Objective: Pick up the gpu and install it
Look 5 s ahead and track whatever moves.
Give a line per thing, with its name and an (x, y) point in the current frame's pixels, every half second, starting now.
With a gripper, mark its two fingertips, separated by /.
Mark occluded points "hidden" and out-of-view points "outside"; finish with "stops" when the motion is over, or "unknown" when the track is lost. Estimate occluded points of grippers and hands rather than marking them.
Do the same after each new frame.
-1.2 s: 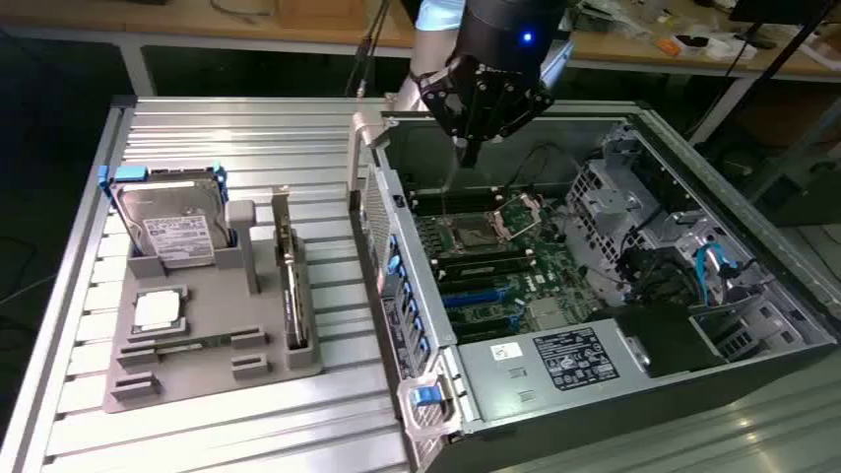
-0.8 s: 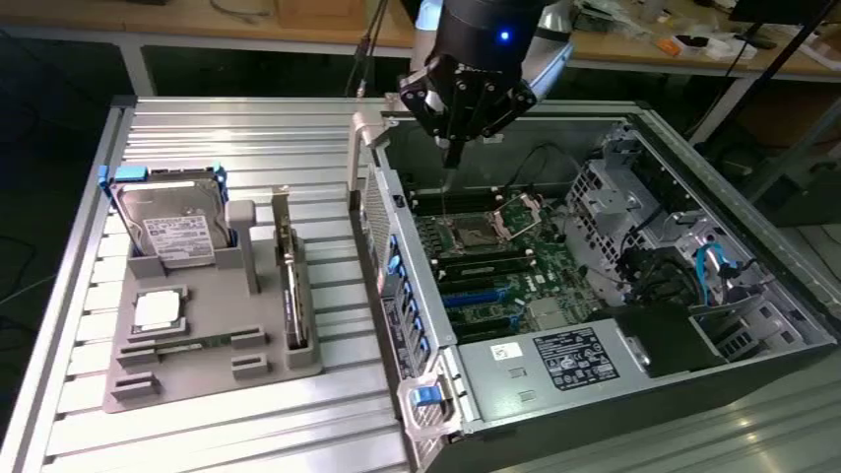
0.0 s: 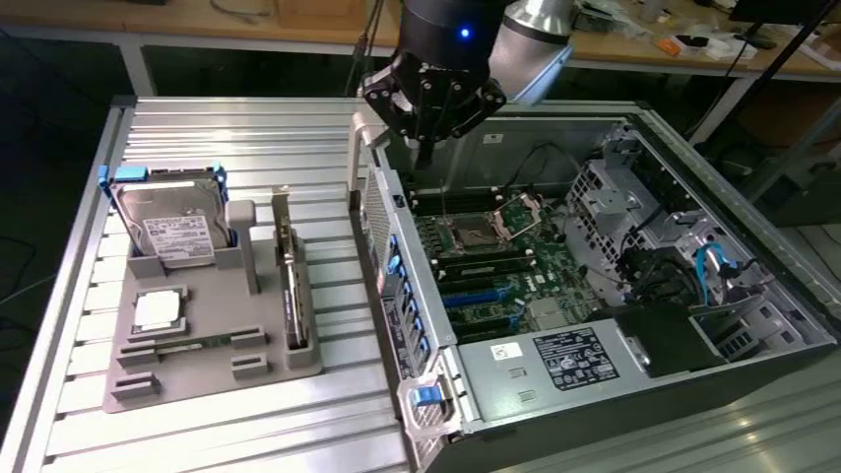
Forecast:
gripper: (422, 163)/(421, 163) (406, 163)/(405, 163) (388, 164)/(387, 164) (370, 165)/(370, 165) (354, 166)/(353, 166) (340, 166)/(339, 166) (322, 167)/(321, 167) (305, 167)/(304, 167) (287, 168)/(286, 168) (276, 169)/(275, 169) (276, 169)/(275, 169)

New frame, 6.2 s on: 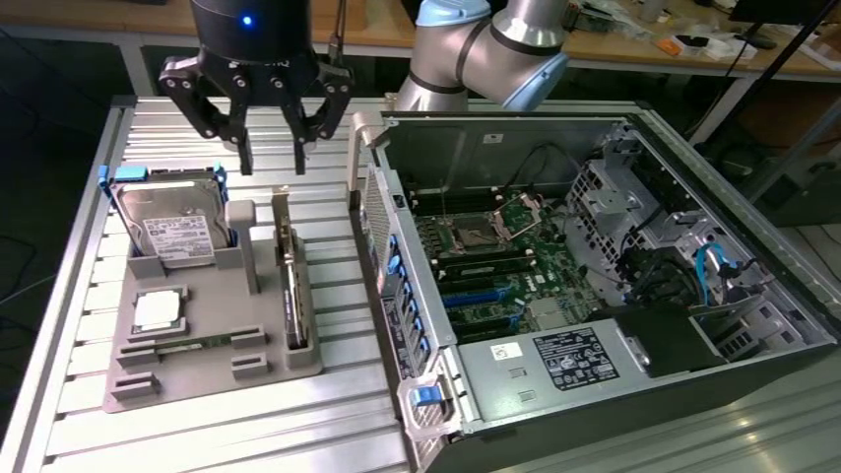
gripper: (294, 168)/(257, 168) (304, 166)/(247, 167) (309, 165)/(239, 169) (309, 170)/(239, 178) (309, 183)/(241, 191) (310, 194)/(242, 203) (310, 202)/(242, 211) (307, 209)/(241, 217) (305, 216)/(239, 223) (304, 225)/(239, 232) (307, 236)/(243, 243)

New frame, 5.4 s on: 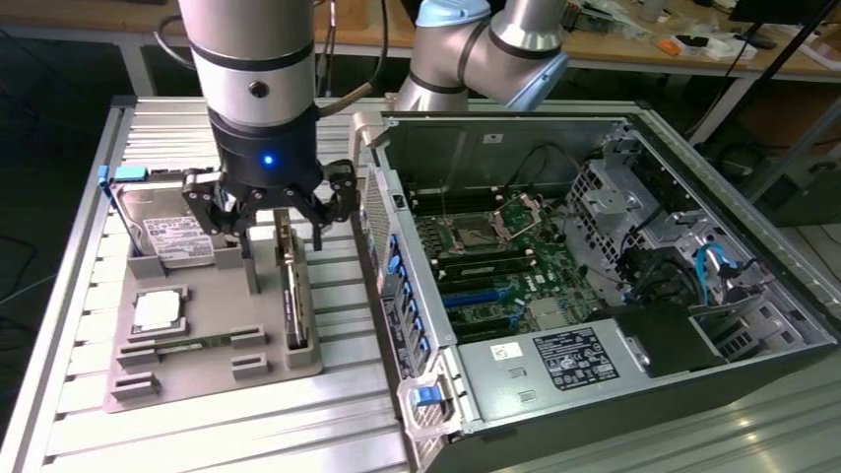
gripper: (314, 242)/(251, 250) (319, 250)/(258, 258) (320, 258)/(259, 265) (319, 264)/(259, 271) (317, 269)/(258, 275) (317, 275)/(258, 280) (317, 281)/(259, 283) (317, 285)/(260, 288) stops

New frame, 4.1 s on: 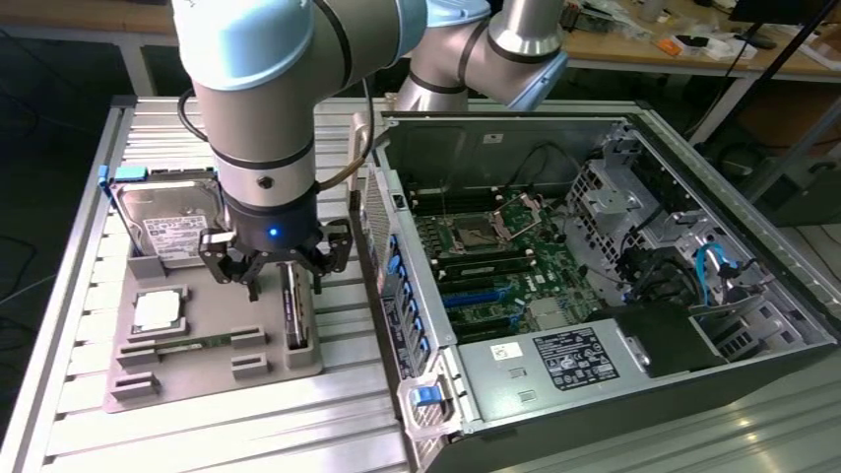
gripper: (316, 287)/(260, 293) (316, 287)/(260, 293) (316, 287)/(260, 293) (316, 286)/(259, 293) (321, 285)/(254, 292) (321, 285)/(254, 292) (318, 286)/(257, 293) (311, 288)/(266, 294) (300, 291)/(277, 293) stops

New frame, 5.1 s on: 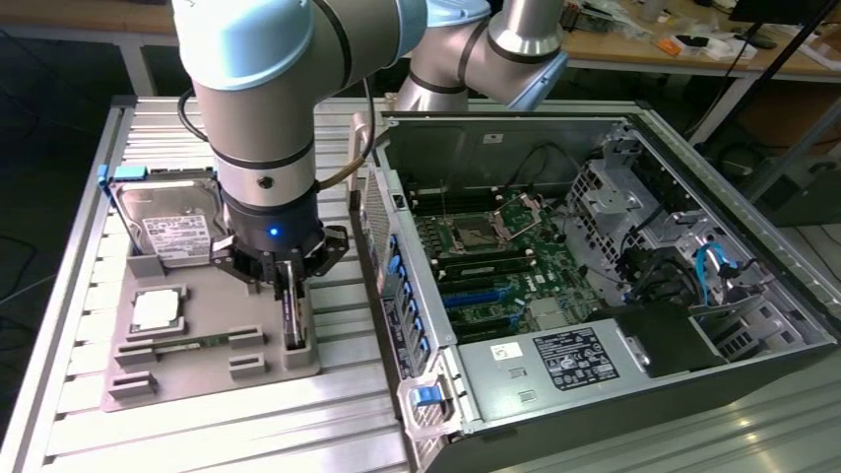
graphics card: (288, 282) (287, 278) (286, 274) (285, 269) (283, 262) (282, 255) (281, 249) (280, 242) (279, 234) (279, 226) (277, 218)
gripper: (297, 291)/(281, 293) (296, 290)/(281, 291) (295, 282)/(279, 284) (295, 273)/(278, 275) (294, 265)/(277, 267) (293, 257)/(276, 258) (293, 249)/(275, 251) (292, 242)/(274, 243) (291, 234)/(272, 235) (291, 226)/(272, 228) (290, 219)/(270, 220)

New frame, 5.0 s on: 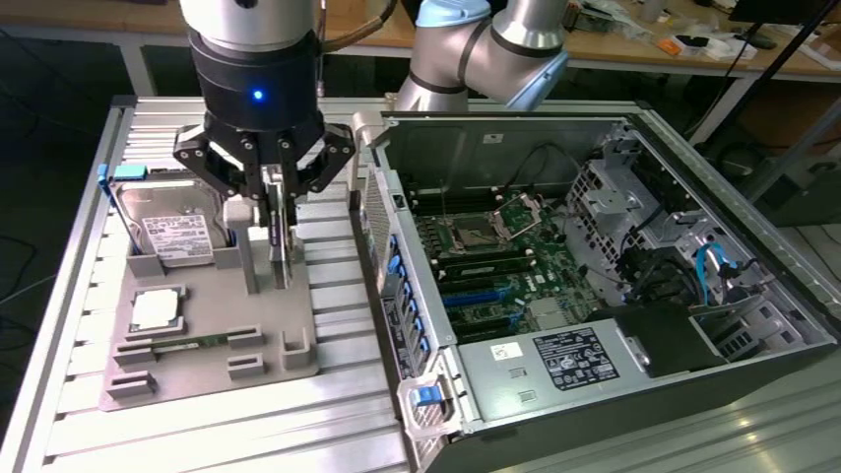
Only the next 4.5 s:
graphics card: (277, 218) (276, 211) (276, 203) (275, 194) (274, 186) (273, 179) (279, 170) (292, 166) (319, 165) (342, 165)
gripper: (290, 219)/(270, 220) (289, 210)/(269, 211) (289, 201)/(268, 203) (288, 193)/(267, 194) (287, 185)/(266, 186) (287, 176)/(265, 177) (286, 166)/(264, 167) (304, 164)/(282, 165) (324, 164)/(303, 164) (342, 164)/(322, 164)

